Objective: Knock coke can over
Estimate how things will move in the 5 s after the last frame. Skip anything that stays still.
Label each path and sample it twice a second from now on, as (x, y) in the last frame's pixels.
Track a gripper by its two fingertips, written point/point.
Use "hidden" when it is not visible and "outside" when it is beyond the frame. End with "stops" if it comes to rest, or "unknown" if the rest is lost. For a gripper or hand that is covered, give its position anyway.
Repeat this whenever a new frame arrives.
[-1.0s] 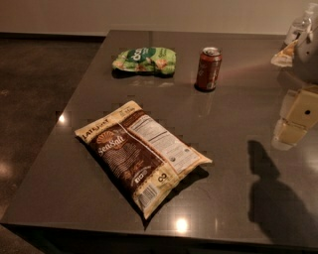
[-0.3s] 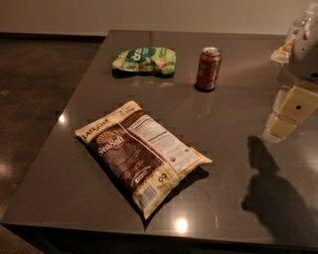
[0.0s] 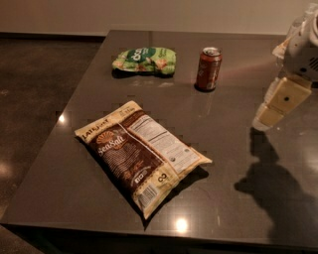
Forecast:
red coke can: (209, 69) (209, 69) (209, 69) (209, 69) (209, 69) (209, 69) (209, 69) (208, 68) (204, 64) (205, 64) (204, 69)
robot gripper: (259, 127)/(274, 53) (243, 110)/(271, 48) (230, 95)/(260, 46) (219, 84)/(249, 43) (208, 77)/(237, 43) (201, 76)/(227, 46) (194, 74)/(218, 49) (196, 69)/(208, 55) (195, 64)/(203, 54) (196, 66)/(202, 54) (195, 71)/(200, 59)

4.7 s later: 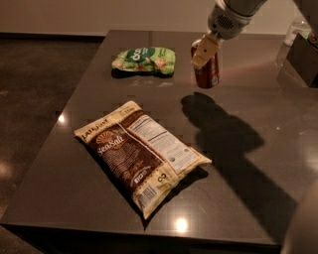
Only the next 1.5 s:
red coke can: (205, 64) (204, 71) (203, 79) (202, 84)
robot gripper: (196, 66)/(201, 54) (195, 74)/(200, 61) (194, 81)/(199, 68) (193, 86)/(198, 73)

